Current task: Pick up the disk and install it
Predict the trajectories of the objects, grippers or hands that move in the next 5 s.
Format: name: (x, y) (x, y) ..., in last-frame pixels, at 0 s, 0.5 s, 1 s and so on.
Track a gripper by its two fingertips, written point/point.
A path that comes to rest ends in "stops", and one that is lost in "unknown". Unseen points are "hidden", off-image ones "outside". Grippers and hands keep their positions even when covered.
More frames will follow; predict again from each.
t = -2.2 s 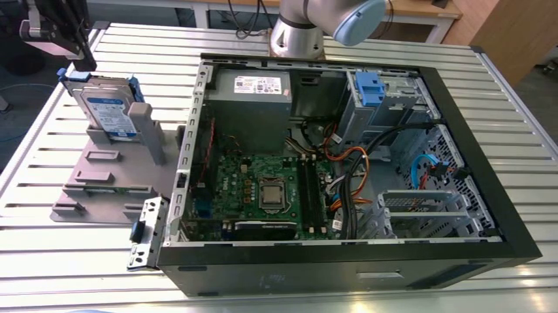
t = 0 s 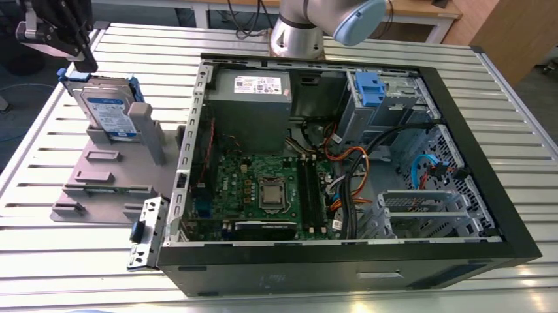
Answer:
gripper: (91, 70)/(90, 71) (91, 71)/(90, 71) (91, 70)/(90, 71) (93, 66)/(88, 75) (95, 62)/(85, 79) (95, 60)/(84, 80) (97, 63)/(86, 83) (98, 63)/(87, 83) (98, 62)/(87, 82) (95, 61)/(84, 81) (94, 59)/(83, 79)

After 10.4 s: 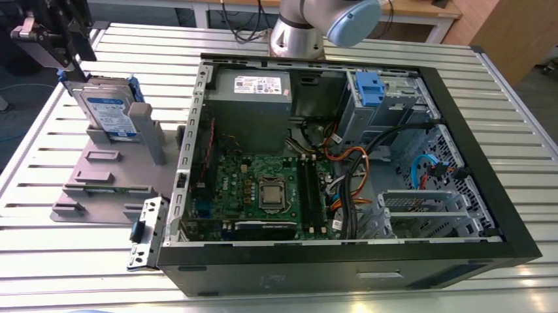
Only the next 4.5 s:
gripper: (91, 61)/(80, 80) (91, 64)/(81, 82) (89, 65)/(79, 83) (89, 69)/(79, 87) (91, 73)/(82, 90) (94, 77)/(85, 94) (95, 80)/(86, 98) (95, 84)/(87, 102) stops

